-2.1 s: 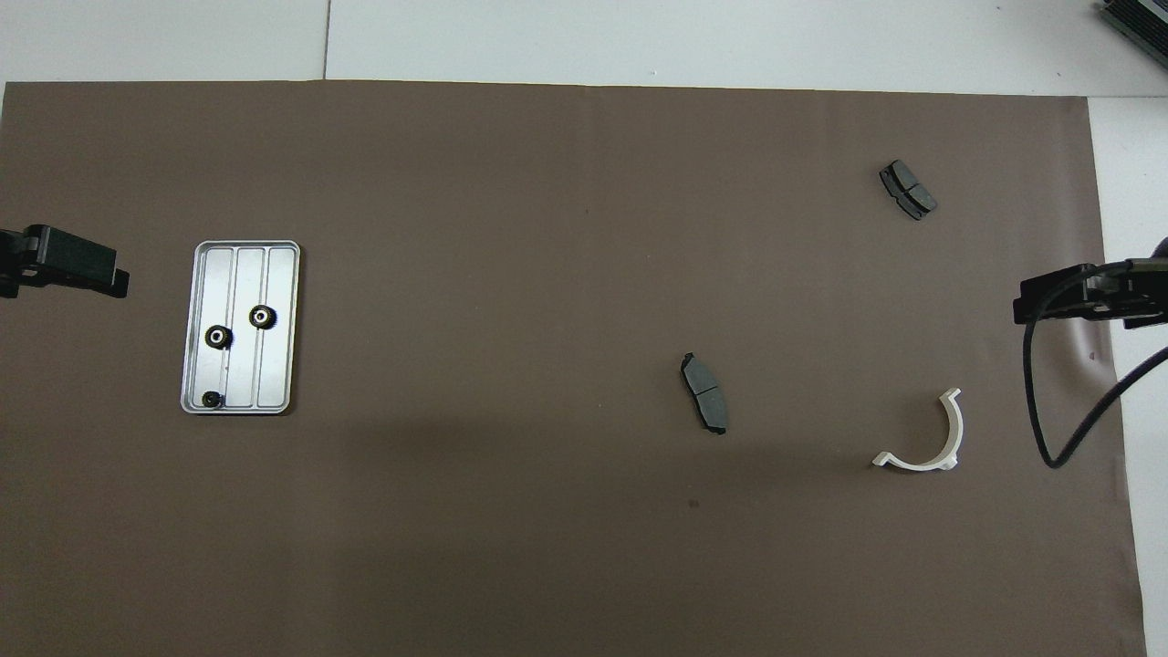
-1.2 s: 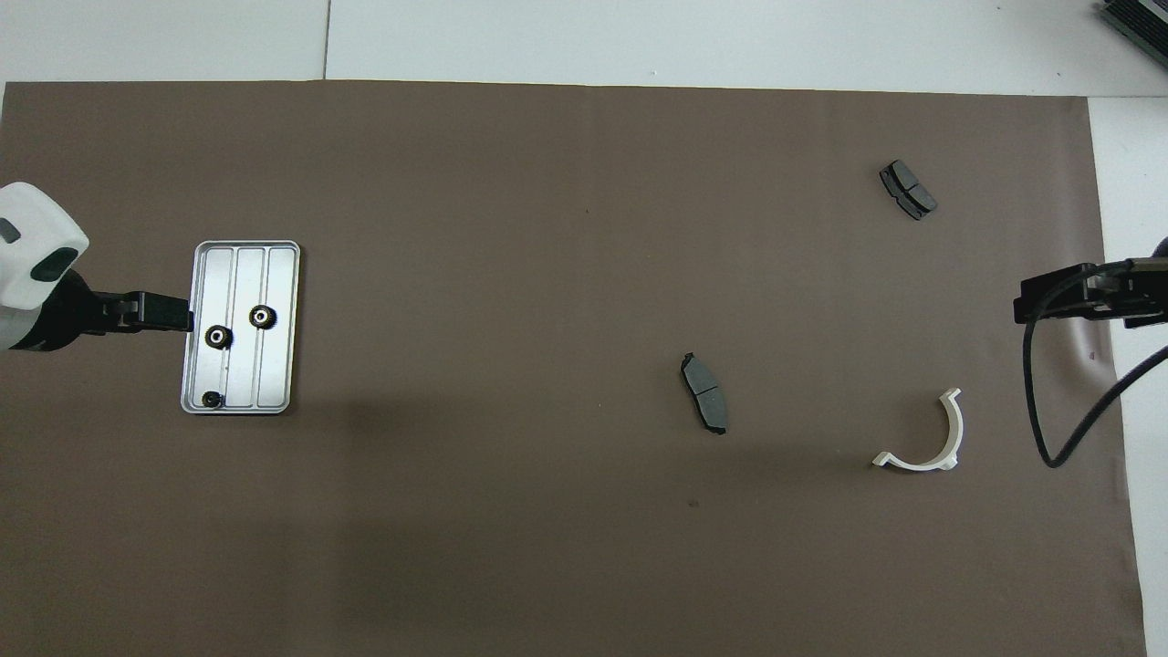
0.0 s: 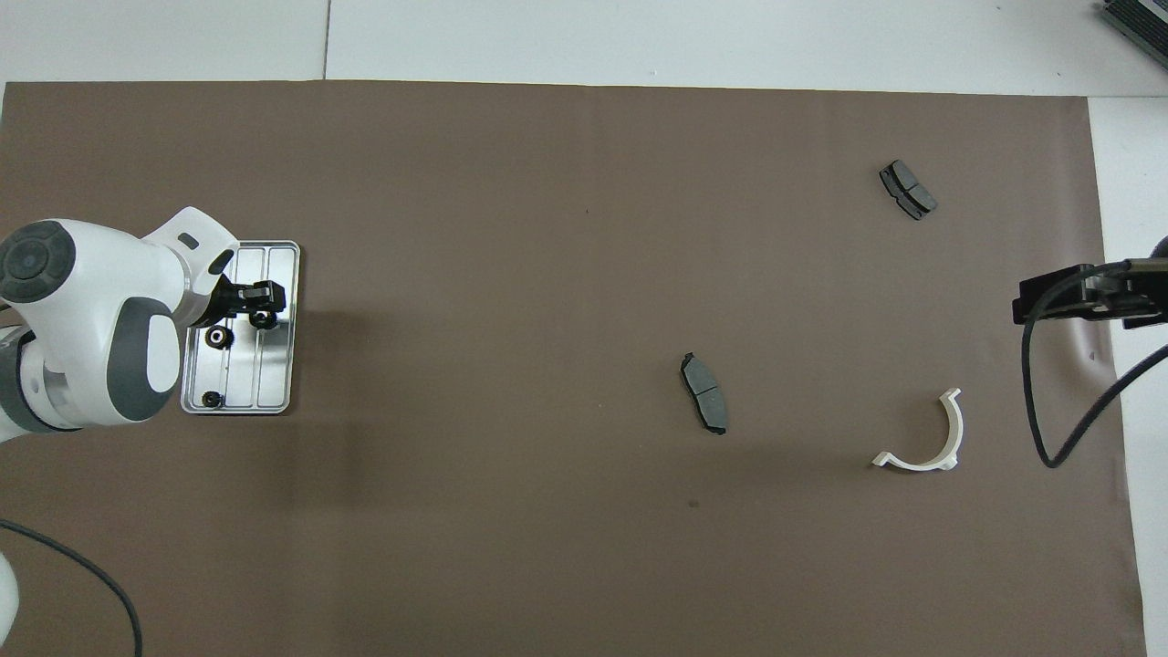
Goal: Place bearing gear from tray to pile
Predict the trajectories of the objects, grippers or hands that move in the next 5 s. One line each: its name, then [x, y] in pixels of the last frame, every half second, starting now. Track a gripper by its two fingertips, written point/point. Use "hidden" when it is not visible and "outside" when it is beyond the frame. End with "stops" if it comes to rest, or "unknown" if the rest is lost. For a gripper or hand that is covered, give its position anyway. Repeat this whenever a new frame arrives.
black bearing gear: [263, 316] [263, 316] [263, 316] [261, 314] [273, 302] [411, 305] hidden hidden [540, 360] [540, 360] hidden
robot's left gripper: [273, 298]/[229, 304] [274, 298]/[235, 304] [272, 300]/[240, 305] [266, 300]/[243, 304] [259, 279]/[234, 283] [412, 287]/[388, 295] [534, 328]/[511, 336] [558, 332]/[520, 343] [422, 235]/[358, 263] [255, 260]/[184, 274] [252, 303]/[193, 313]
robot's right gripper: [1128, 315]/[1025, 310] [1128, 315]/[1024, 310] [1128, 315]/[1024, 310] [1128, 315]/[1024, 310] [1128, 315]/[1024, 310] [1125, 319]/[1023, 314] [1127, 321]/[1025, 315] [1123, 303]/[1024, 296] [956, 292]/[867, 293] [669, 325]/[595, 324] [580, 357]/[514, 361]

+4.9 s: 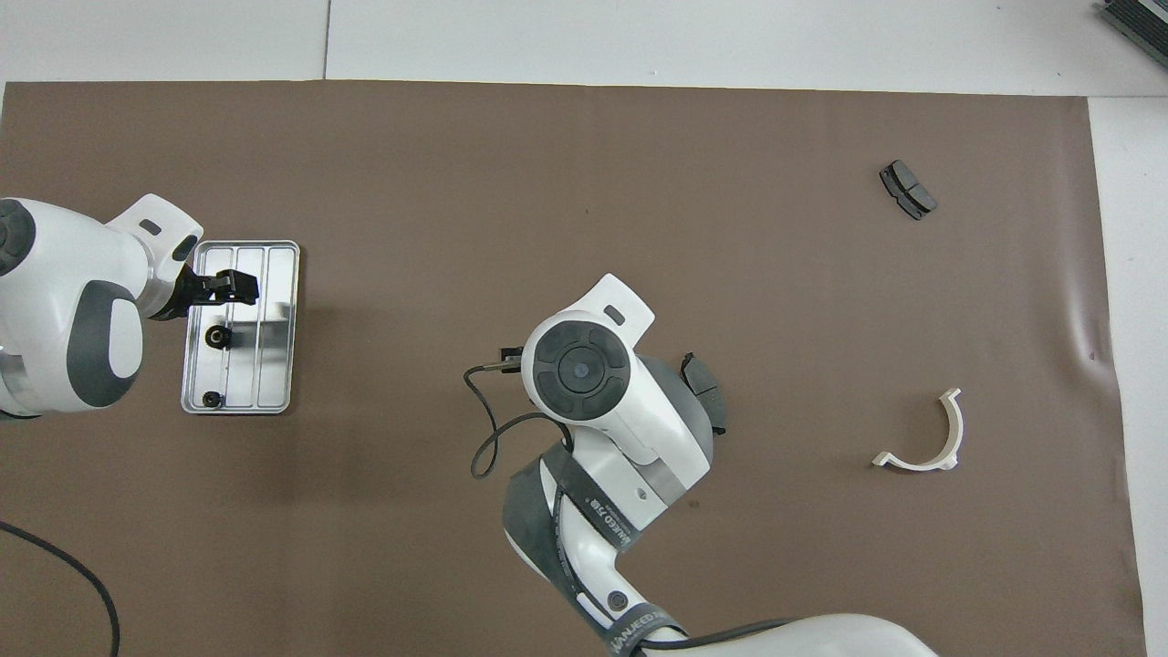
black bearing gear: [217, 336] [217, 336] [217, 336] [215, 333] [215, 314] [292, 281] hidden hidden [549, 343] [549, 343] hidden
robot's left gripper: [246, 293]/[182, 305] [249, 314]/[197, 324] [236, 323]/[192, 333] [226, 323]/[202, 328] [225, 302]/[201, 307] [336, 275]/[313, 283] [486, 322]/[463, 329] [568, 341]/[540, 348] [505, 290]/[444, 311] [309, 289]/[240, 298] [237, 349]/[172, 348]
robot's right gripper: [596, 352]/[527, 355] [579, 347]/[515, 352] [580, 349]/[520, 355] [572, 355]/[525, 360] [559, 353]/[535, 355] [629, 297]/[603, 296] [837, 257]/[810, 257] [920, 285]/[896, 286] [908, 300]/[884, 302] [903, 279]/[838, 282] [739, 300]/[669, 301]

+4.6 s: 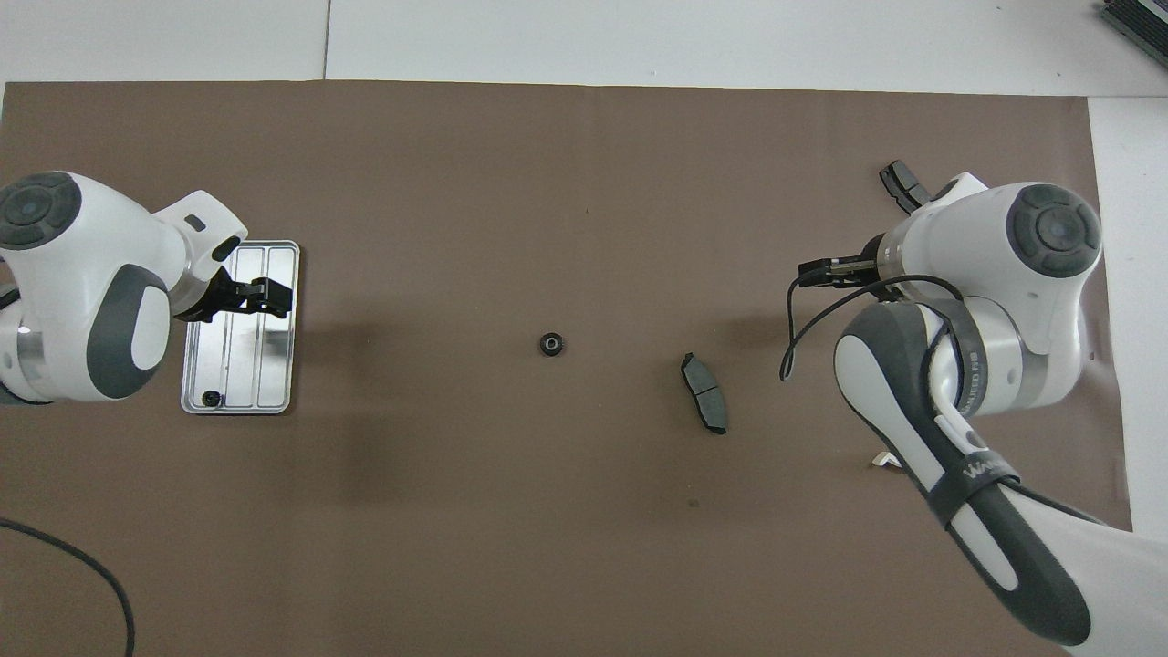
black bearing gear: [549, 343] hidden hidden hidden hidden hidden hidden hidden hidden [840, 350] [840, 350]
small black bearing gear: [212, 398] [212, 398] [212, 398] [212, 398] [212, 398] [212, 398] [221, 371] [230, 345] hidden hidden hidden
robot's left gripper: [272, 307]/[202, 311] [241, 360]/[180, 359] [238, 385]/[188, 383] [226, 389]/[186, 388] [221, 392]/[188, 392] [215, 392]/[196, 392] [209, 372]/[192, 372] [305, 323]/[288, 327] [499, 338]/[482, 344] [566, 315]/[550, 321] [577, 310]/[542, 324]
robot's right gripper: [874, 273]/[806, 276] [681, 317]/[611, 319] [586, 327]/[522, 334] [580, 334]/[522, 342] [568, 337]/[537, 341] [567, 330]/[544, 333] [696, 273]/[670, 273] [835, 310]/[810, 311] [852, 345]/[829, 347] [880, 319]/[815, 323] [887, 277]/[815, 279]

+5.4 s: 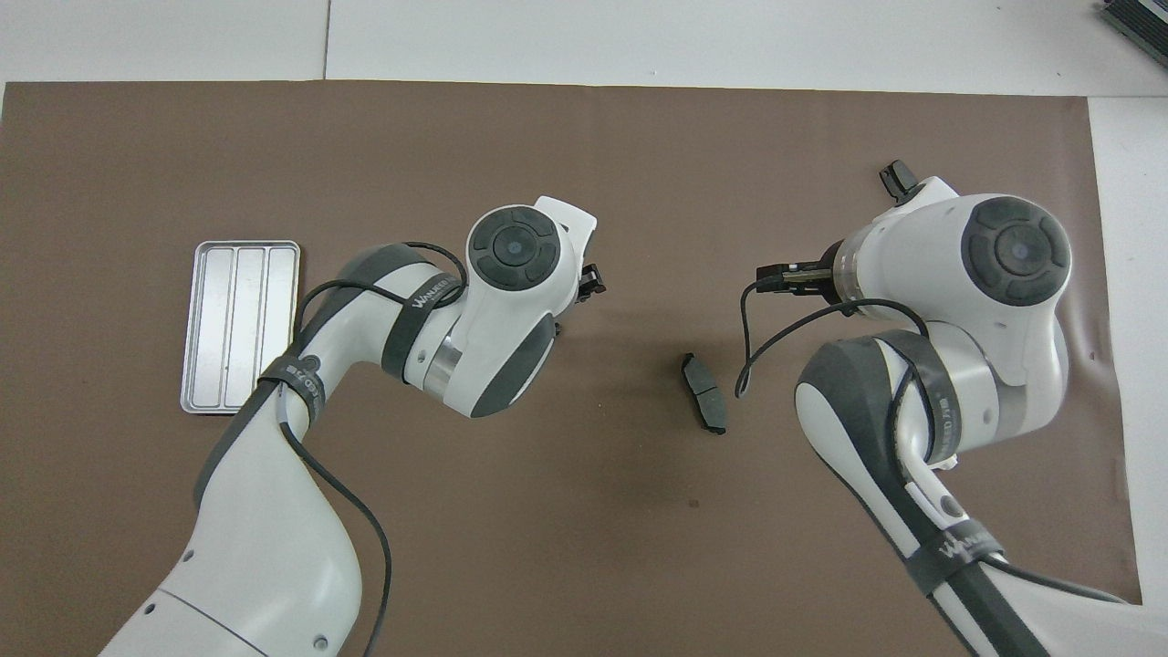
small black bearing gear: [551, 328] [551, 328] hidden hidden hidden hidden hidden hidden hidden [827, 250] [827, 250]
robot's left gripper: [574, 288]/[513, 312] [352, 211]/[283, 239] [177, 245]/[91, 262] [114, 266]/[9, 282] [173, 274]/[71, 283] [175, 298]/[76, 302] [164, 293]/[64, 298] [168, 287]/[68, 291] stops
robot's right gripper: [845, 280]/[772, 280] [729, 287]/[657, 289] [588, 316]/[523, 320] [579, 321]/[521, 326] [573, 328]/[537, 332] [562, 327]/[547, 328] [620, 276]/[603, 275] [789, 239]/[772, 238] [851, 240]/[835, 239] [851, 250]/[826, 249] [897, 228]/[830, 224]

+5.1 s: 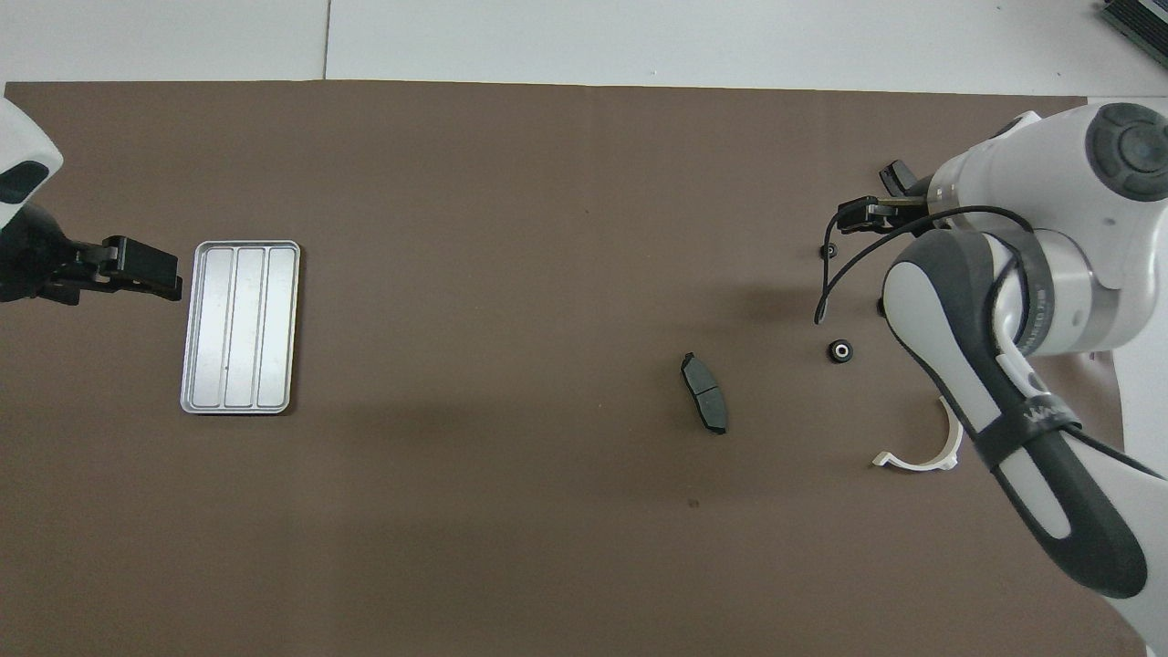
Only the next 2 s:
robot's right gripper: [920, 228]/[849, 223] [1024, 260]/[938, 250] [1138, 307]/[1038, 294] [1129, 325]/[1027, 315] [1136, 328]/[1032, 318]

